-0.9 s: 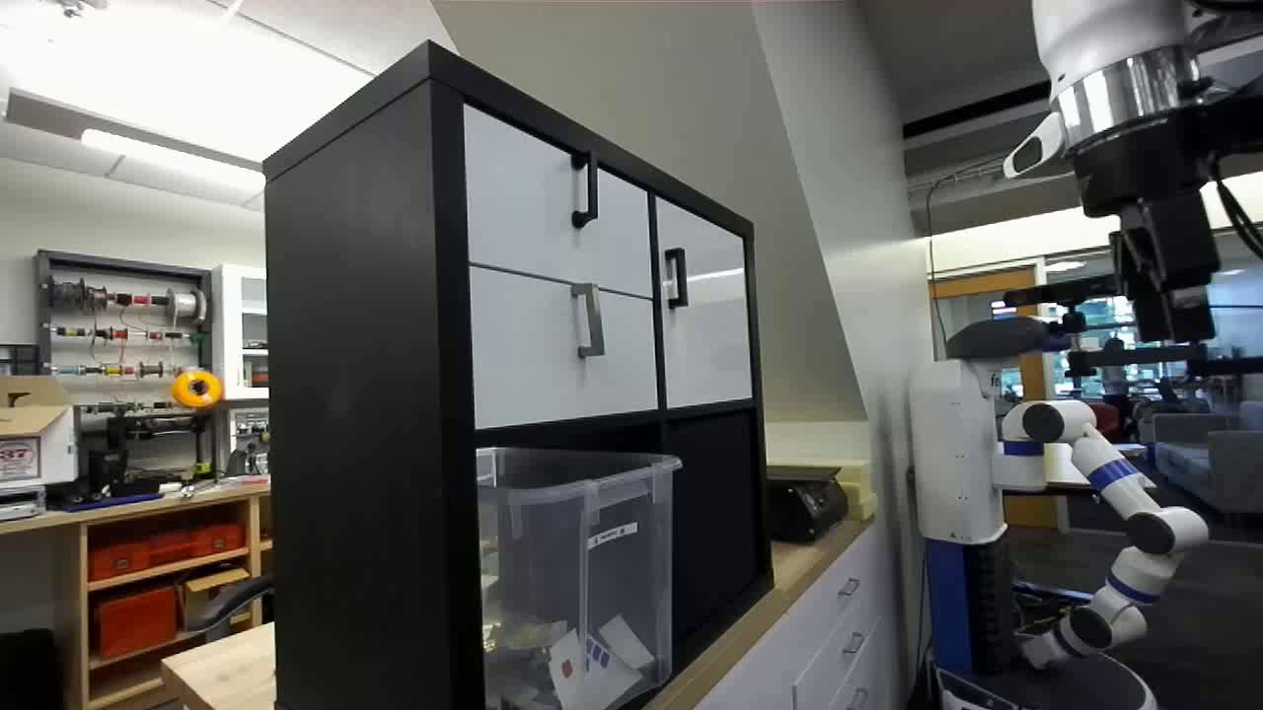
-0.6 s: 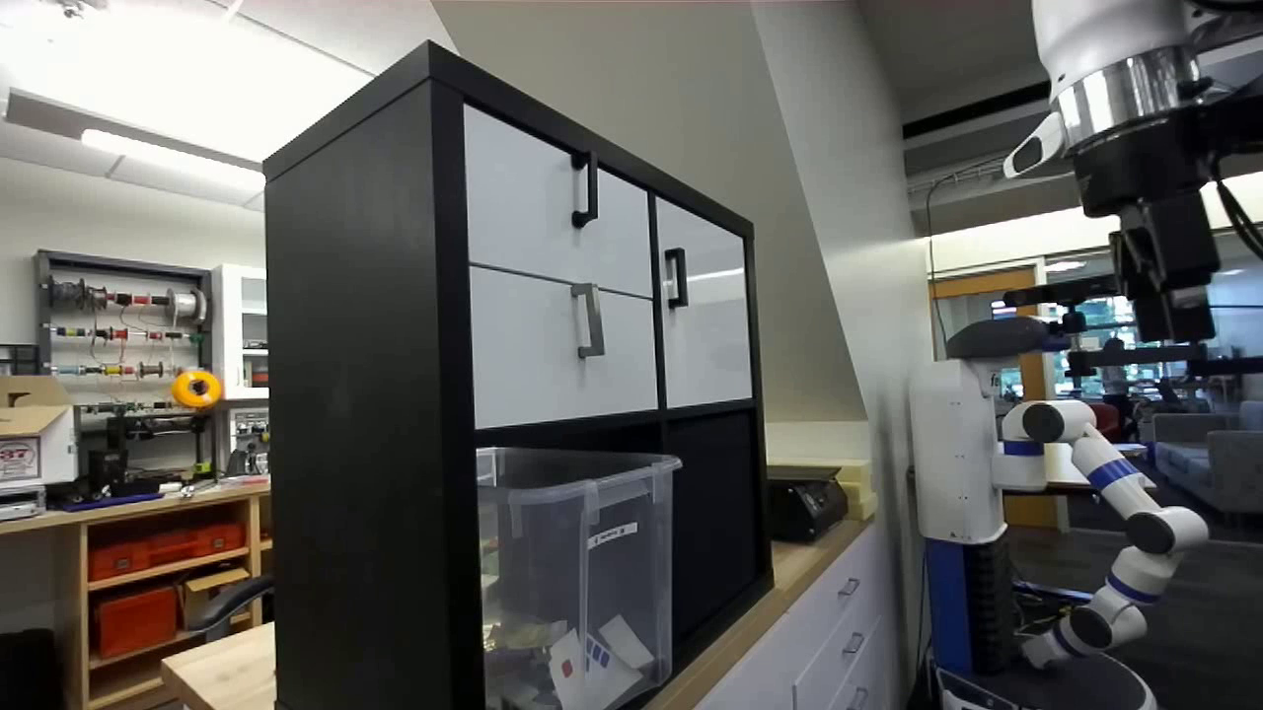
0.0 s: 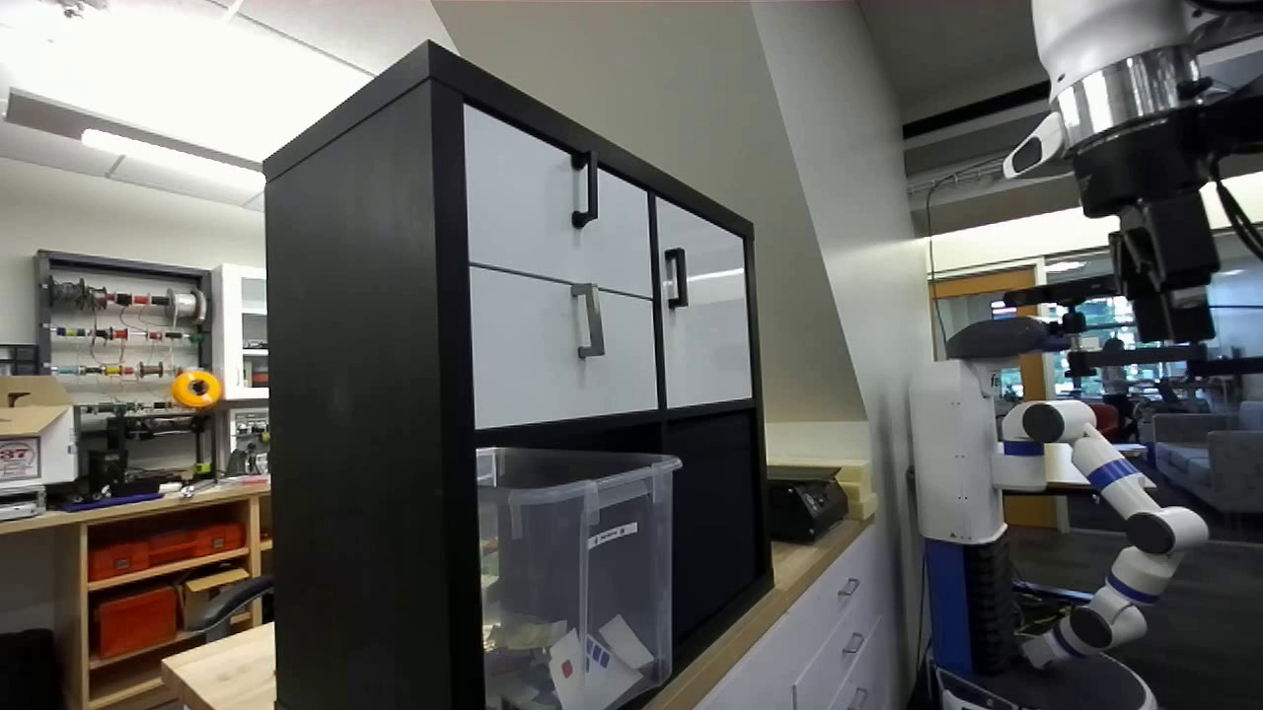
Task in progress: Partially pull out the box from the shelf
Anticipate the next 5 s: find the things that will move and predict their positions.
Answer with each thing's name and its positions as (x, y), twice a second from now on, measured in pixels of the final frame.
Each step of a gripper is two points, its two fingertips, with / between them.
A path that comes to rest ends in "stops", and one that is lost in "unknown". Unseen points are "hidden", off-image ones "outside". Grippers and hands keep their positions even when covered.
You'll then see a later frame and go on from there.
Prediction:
gripper: (1155, 341)/(1189, 341) (1114, 365)/(1151, 372) (1007, 413)/(1037, 429) (917, 433)/(934, 450) (844, 442)/(853, 461) (835, 443)/(842, 463) (835, 458)/(844, 480) (783, 469)/(801, 495) (726, 465)/(749, 495) (678, 458)/(704, 493) (654, 452)/(681, 493)

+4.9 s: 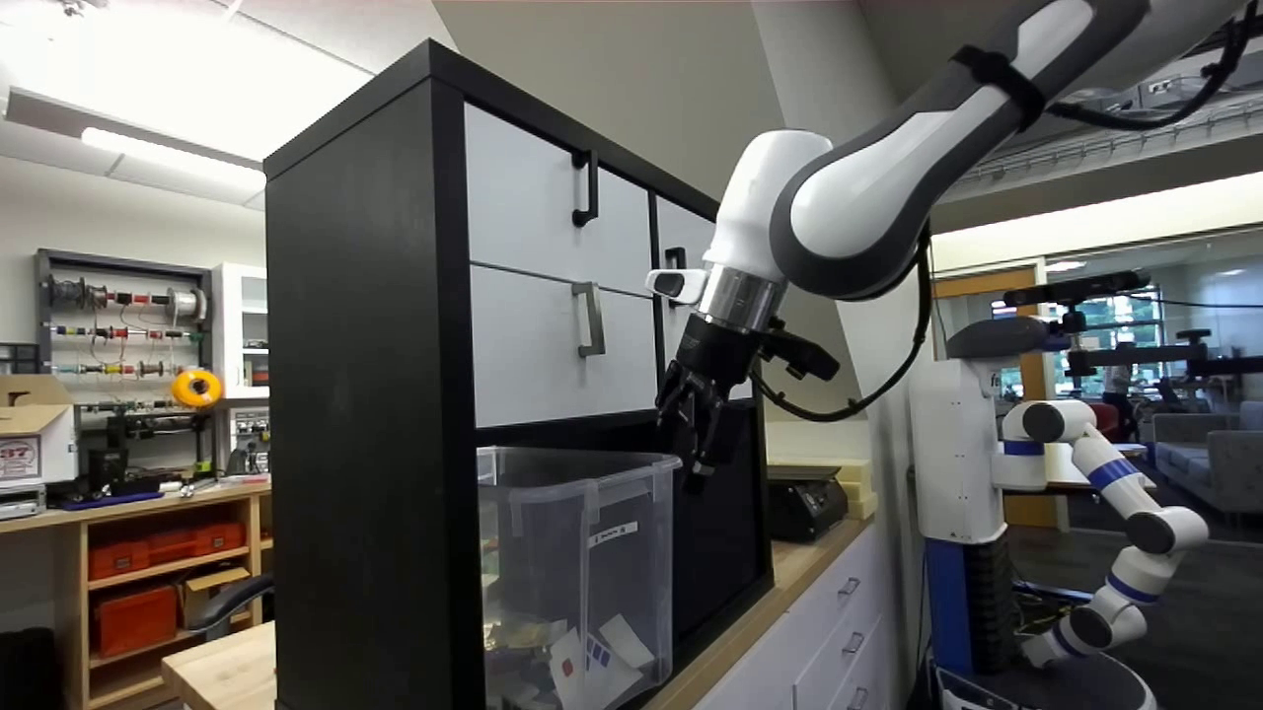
clear plastic box: (549, 580) (549, 580) (549, 580) (549, 580) (549, 580) (549, 580) (549, 580) (550, 580) (563, 584) (594, 591) (614, 595)
gripper: (660, 454)/(688, 493) (641, 449)/(665, 493) (629, 464)/(654, 510) (619, 474)/(646, 522) (617, 471)/(644, 518) (604, 457)/(634, 506) (595, 481)/(623, 527) (595, 494)/(608, 517) (607, 497)/(620, 517) (664, 503)/(682, 522) (730, 510)/(755, 529)

